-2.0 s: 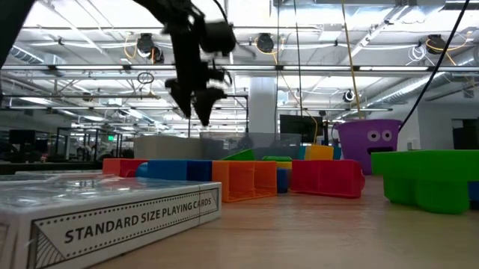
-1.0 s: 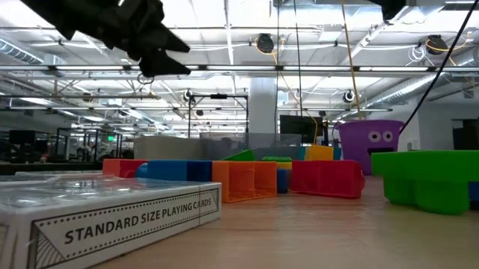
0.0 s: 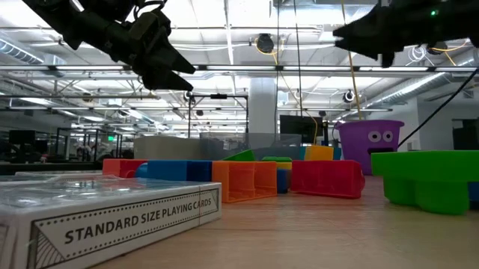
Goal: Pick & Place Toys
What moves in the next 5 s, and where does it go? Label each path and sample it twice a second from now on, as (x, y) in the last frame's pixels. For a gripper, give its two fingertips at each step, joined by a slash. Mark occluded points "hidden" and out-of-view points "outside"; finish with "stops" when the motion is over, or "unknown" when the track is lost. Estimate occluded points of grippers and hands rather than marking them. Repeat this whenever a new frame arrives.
orange playing card box: (61, 178) (61, 178) (61, 178) (61, 178) (73, 176) stops
robot's left gripper: (193, 87)/(195, 71) (194, 86)/(197, 67) (164, 115)/(163, 90) (87, 152)/(45, 106) (80, 169)/(42, 164) (78, 144)/(78, 146) (71, 168)/(71, 173) (77, 163)/(82, 165) (80, 172)/(87, 177) (88, 149)/(90, 155) (75, 166)/(75, 174)
robot's right gripper: (334, 27)/(335, 36) (330, 61)/(325, 74) (318, 52)/(312, 69) (318, 52)/(312, 68) (318, 54)/(312, 69) stops

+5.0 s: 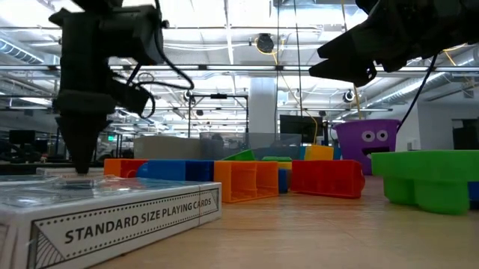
orange playing card box: (76, 176) (77, 176) (135, 122) (171, 28) (184, 32) (192, 47) (205, 59) (245, 74) (278, 98) (294, 131) (291, 138)
robot's left gripper: (75, 166)/(75, 174) (71, 187)/(72, 193) (139, 137)/(136, 124) (188, 60)/outside (196, 67)/(185, 6) (206, 80)/(198, 22) (216, 44)/outside (202, 52)/(195, 18) (193, 104)/(193, 85) (197, 102)/(203, 89) (202, 109)/(211, 98)
robot's right gripper: (319, 56)/(313, 71) (319, 56)/(313, 71) (317, 51)/(310, 64) (269, 62)/(267, 61) (236, 60)/(232, 57) (234, 56)/(233, 55) (246, 59)/(245, 59) (279, 51)/(280, 51) (306, 99)/(307, 99) (313, 119)/(317, 119) (307, 112)/(318, 111)

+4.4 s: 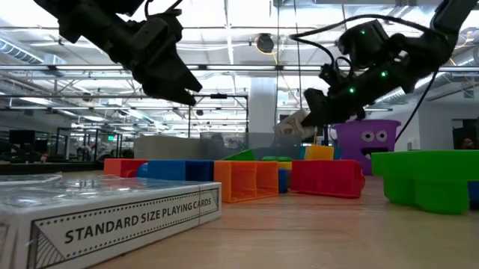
orange playing card box: (294, 129) (292, 137) (290, 144) (287, 152) stops
teal playing card box: (15, 187) (15, 187) (15, 187) (15, 187) (15, 187) (42, 183) (58, 179) (60, 178) (60, 173) (60, 166) (64, 173)
dark orange toy block: (127, 173) (127, 173) (127, 173) (127, 173) (127, 173) (141, 175) (154, 177) stops
robot's left gripper: (197, 103)/(202, 89) (199, 106)/(207, 95) (209, 120)/(219, 111) (190, 129)/(176, 100) outside (23, 207)/outside (90, 145)/(58, 141) (58, 154)/(50, 157) (57, 171)/(53, 177) (61, 181)/(50, 183) (65, 177)/(55, 184)
robot's right gripper: (311, 116)/(313, 116) (309, 118)/(320, 116) (301, 81)/(309, 82) (302, 71)/(308, 74) (301, 65)/(304, 69) (301, 53)/(303, 59) stops

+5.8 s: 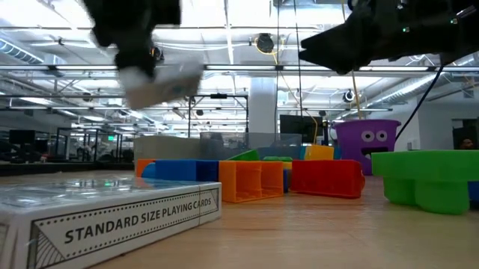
teal playing card box: (162, 84) (234, 2) (261, 16) (261, 21) (261, 25) (261, 30) (266, 31) (279, 56) (288, 90) (297, 123) (297, 145)
robot's left gripper: (161, 102)/(156, 81) (243, 3)/outside (263, 46)/outside (255, 53)/outside (261, 59)/(259, 5) (262, 60)/(262, 4) (259, 31)/outside (231, 48)/(227, 15) (213, 92)/(217, 77) (208, 100)/(215, 87) (208, 100)/(215, 87)
robot's right gripper: (304, 45)/(301, 53) (301, 31)/(295, 34) (284, 44)/(277, 45) (294, 39)/(284, 45) (291, 33)/(282, 36) (288, 34)/(287, 34) (296, 31)/(295, 32) (301, 50)/(302, 50) (315, 96)/(316, 96) (325, 120)/(325, 120) (316, 130)/(323, 129)

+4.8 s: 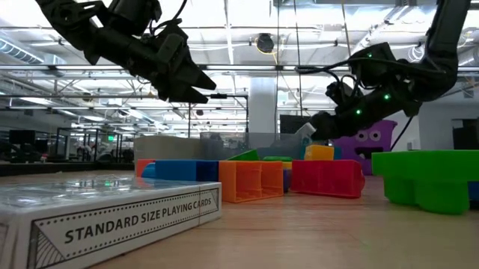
teal playing card box: (299, 141) (293, 149) stops
black and white playing card box: (94, 215) (94, 215) (94, 215) (94, 215) (94, 215) (94, 215) (88, 213) (64, 199) (58, 187) stops
robot's left gripper: (208, 100)/(215, 87) (208, 100)/(216, 86) (205, 102)/(216, 88) (204, 104)/(216, 89) (205, 91)/(193, 49) (167, 44)/outside (81, 137)/(77, 135) (36, 174)/(34, 174) (87, 121)/(83, 112) (73, 169)/(55, 155) (56, 195)/(31, 199)
robot's right gripper: (319, 129)/(323, 128) (312, 118)/(321, 117) (309, 128)/(314, 129) (295, 102)/(298, 104) (295, 64)/(295, 68) (298, 36)/(297, 43) (304, 20)/(301, 29) stops

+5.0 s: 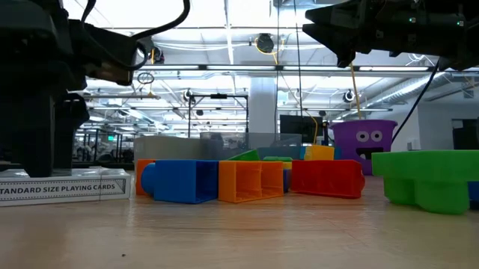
black and white playing card box: (58, 186) (60, 175) (62, 163) (79, 142) (149, 76) (225, 49) (233, 54) (238, 48) (249, 51) (262, 74) (274, 103)
robot's left gripper: (56, 195)/(31, 199) (66, 195)/(28, 193) (65, 193)/(3, 199) (70, 182)/(47, 184) (160, 82)/(156, 75) (222, 73)/(223, 68) (224, 78)/(225, 73) (233, 70)/(235, 64) (217, 44)/(217, 38) (198, 108)/(198, 106) (196, 112)/(197, 110)
robot's right gripper: (306, 19)/(304, 28) (306, 20)/(304, 29) (306, 20)/(304, 29) (306, 20)/(304, 29) (305, 25)/(303, 34) (278, 32)/(275, 50) (254, 58)/(255, 69) (255, 54)/(254, 55) (270, 51)/(270, 52) (286, 80)/(287, 81) (308, 112)/(311, 112)

